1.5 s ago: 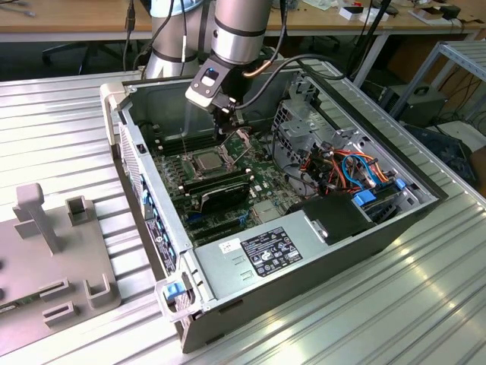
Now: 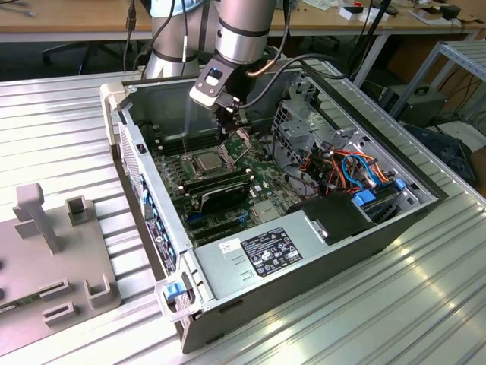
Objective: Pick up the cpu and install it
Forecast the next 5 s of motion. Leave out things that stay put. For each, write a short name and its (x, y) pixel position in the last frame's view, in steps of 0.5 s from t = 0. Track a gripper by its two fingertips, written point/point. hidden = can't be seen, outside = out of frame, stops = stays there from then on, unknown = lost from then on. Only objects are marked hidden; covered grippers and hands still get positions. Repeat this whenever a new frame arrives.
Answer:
gripper: (223, 137)/(223, 137) (224, 137)/(224, 137) (225, 137)/(225, 136) (225, 137)/(225, 136) (226, 137)/(225, 136) (229, 136)/(229, 136) (234, 135)/(234, 135) (240, 134)/(240, 133) (245, 133)/(245, 132) (251, 131)/(250, 131) (255, 131)/(254, 130)

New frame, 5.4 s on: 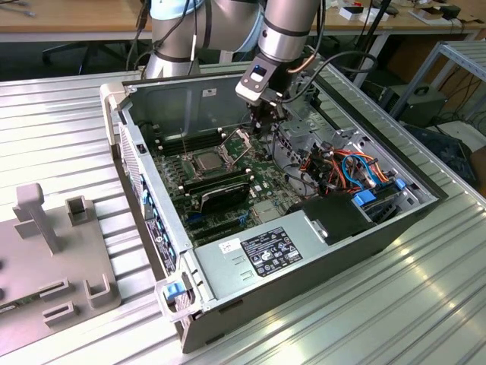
metal CPU socket retention plate: (236, 146) (236, 146) (236, 146) (236, 146) (236, 146) (235, 145) (234, 144) (231, 143) (227, 143) (219, 150) (209, 160)
gripper: (256, 131)/(256, 131) (255, 135)/(255, 135) (254, 136)/(254, 136) (254, 137)/(253, 136) (252, 137)/(252, 137) (252, 137)/(251, 137) (249, 138)/(249, 137) (243, 139)/(243, 139) (238, 140)/(238, 140) (231, 142)/(230, 141) (225, 143)/(225, 143)

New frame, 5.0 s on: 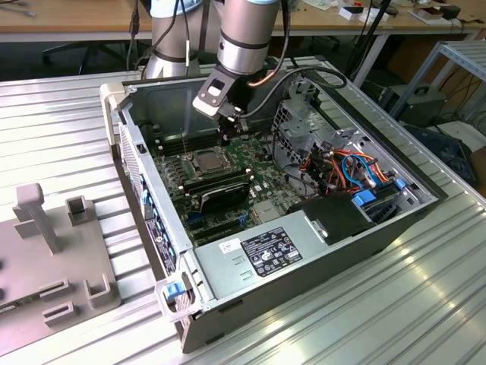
gripper: (225, 143)/(225, 143) (222, 144)/(221, 143) (216, 145)/(216, 145) (209, 147)/(209, 147) (209, 147)/(209, 147) (208, 149)/(208, 149) (208, 149)/(208, 149) (206, 150)/(206, 149) (203, 151)/(202, 151) (201, 152)/(201, 152) (200, 154)/(200, 154)

